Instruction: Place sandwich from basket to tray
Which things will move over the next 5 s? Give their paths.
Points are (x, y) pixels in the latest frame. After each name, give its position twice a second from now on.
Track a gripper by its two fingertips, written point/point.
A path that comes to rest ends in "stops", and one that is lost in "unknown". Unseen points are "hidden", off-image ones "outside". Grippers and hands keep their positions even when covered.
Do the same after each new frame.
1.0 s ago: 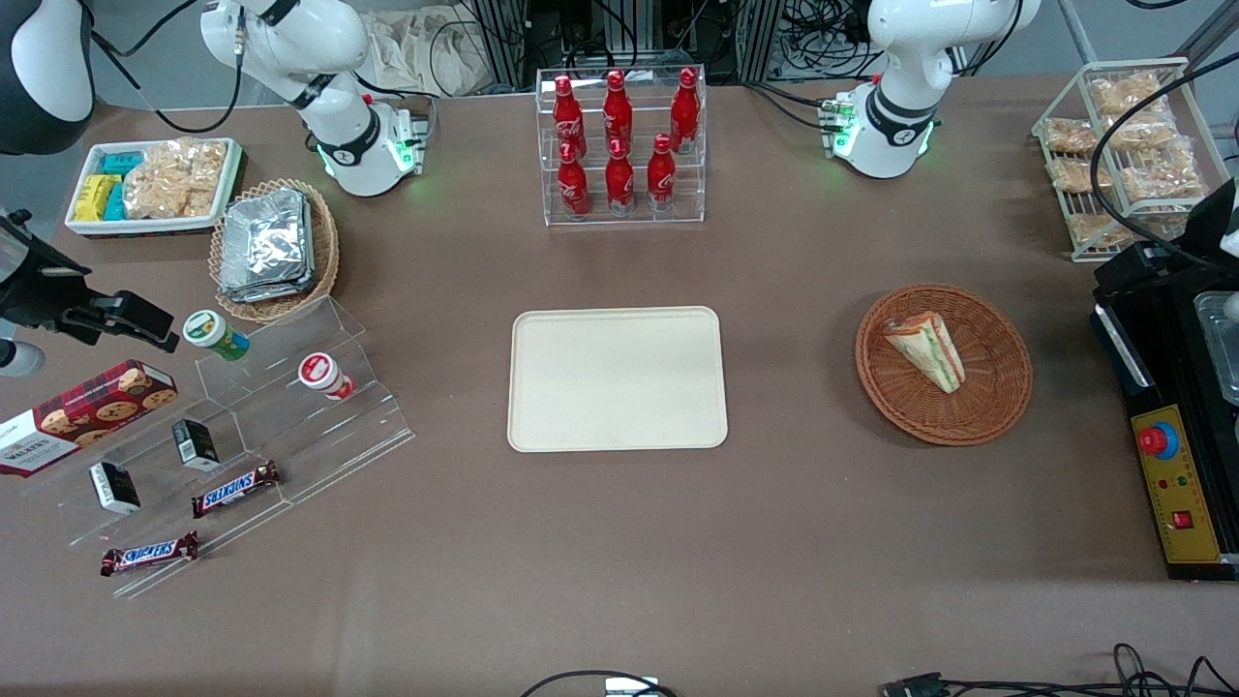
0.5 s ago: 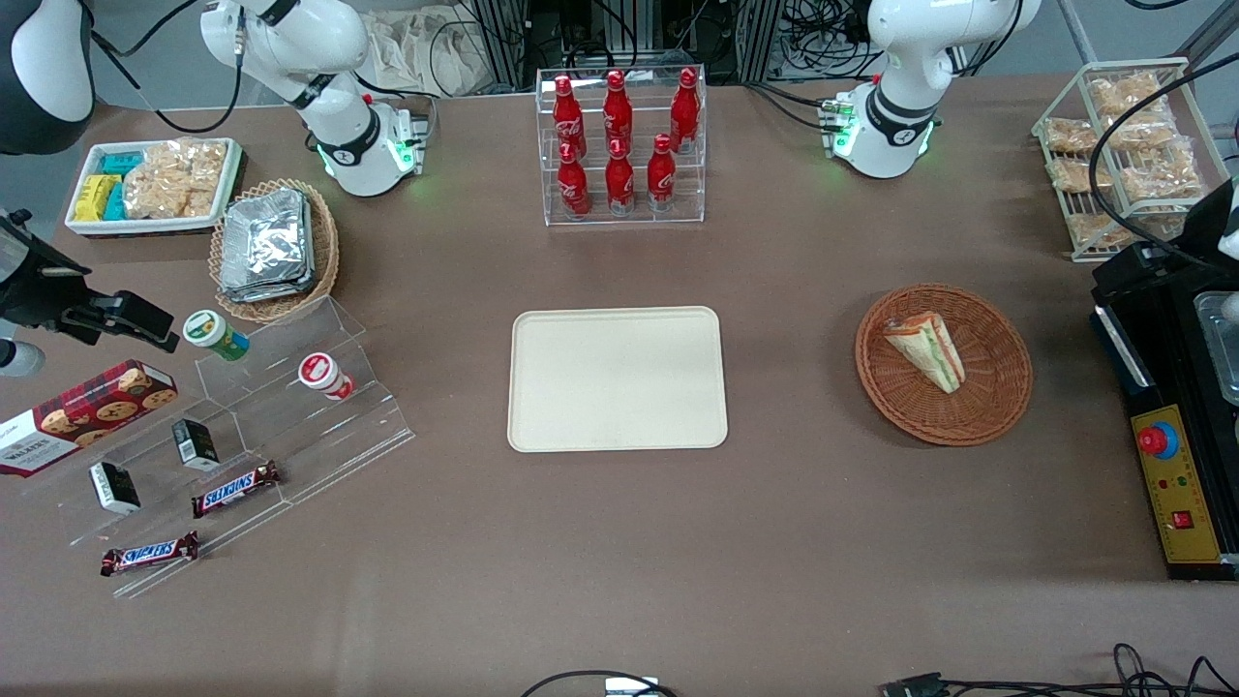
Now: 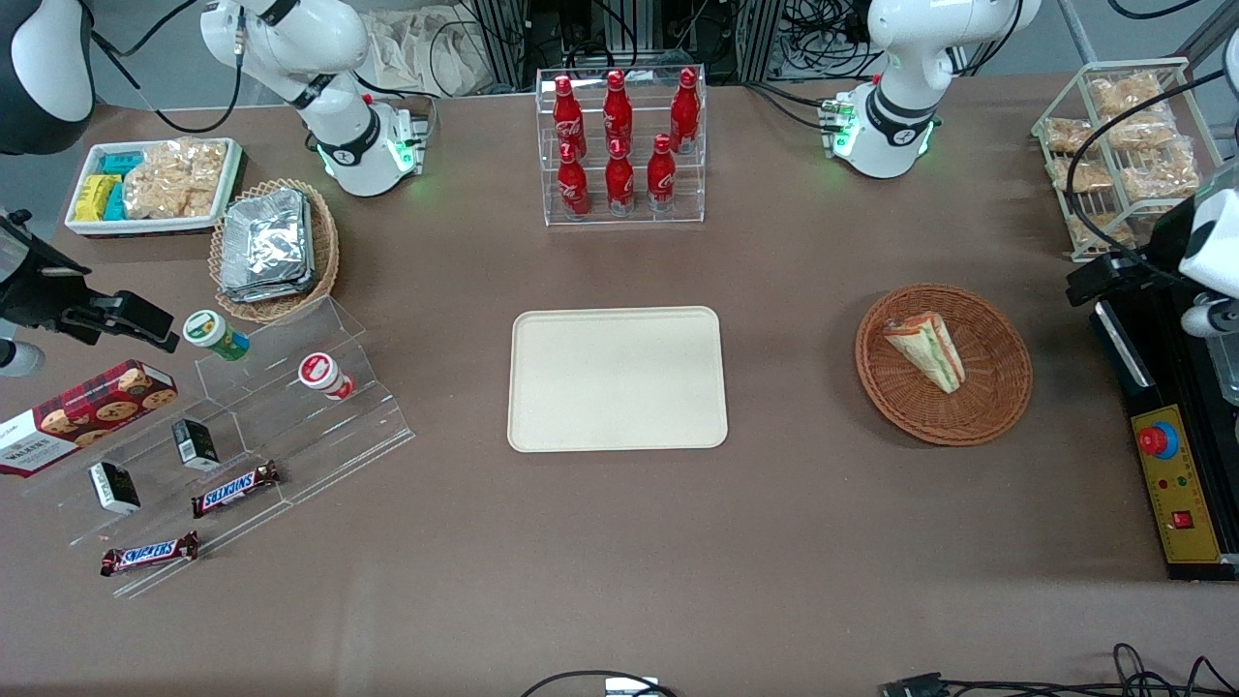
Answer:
wrapped triangular sandwich: (927, 350) (927, 350) (927, 350) (927, 350) (933, 348) (975, 331) (1016, 313) (1000, 305) (870, 315) (750, 329) (712, 370)
gripper: (1074, 299)/(1151, 281) (1017, 318)/(1083, 300) (960, 336)/(1013, 318) (911, 341)/(958, 324) (905, 346)/(948, 331) (918, 348)/(936, 342) (979, 322)/(991, 318) (1050, 280)/(1065, 276) (890, 297)/(909, 296) (732, 290)/(751, 291) (693, 341)/(709, 343)

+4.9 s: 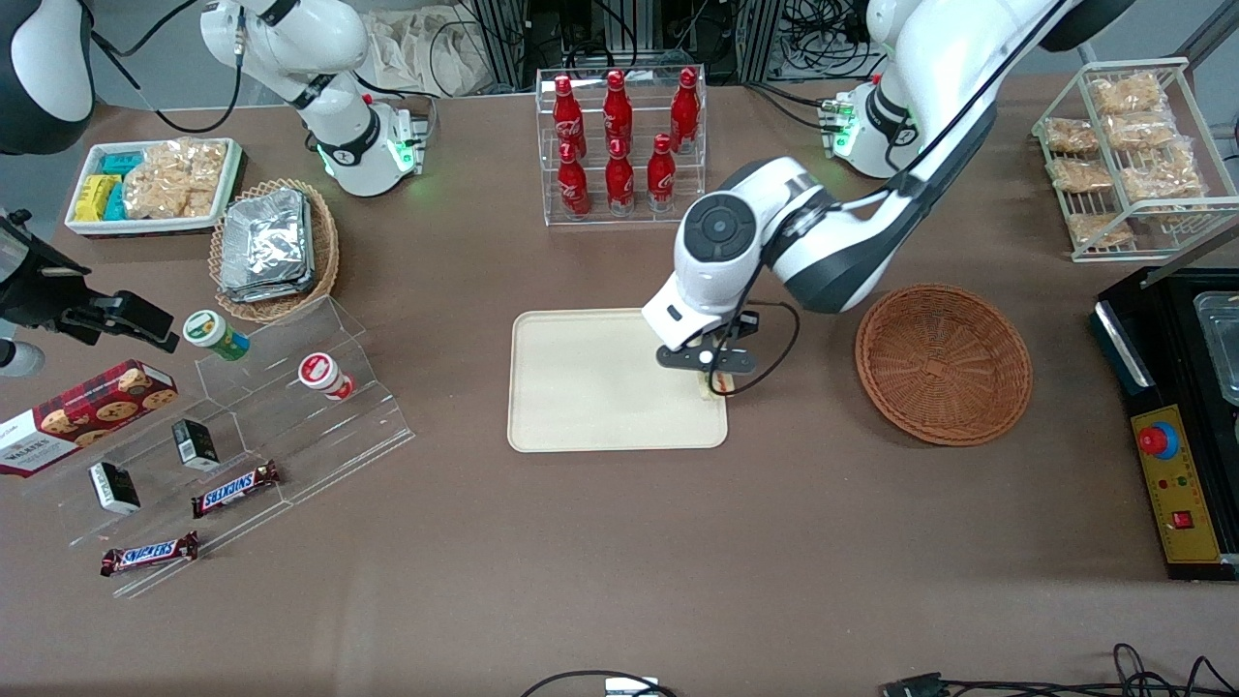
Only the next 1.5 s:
gripper: (699, 337)/(716, 339) (687, 353)/(702, 355) (678, 352)/(705, 356) (684, 353)/(740, 353)

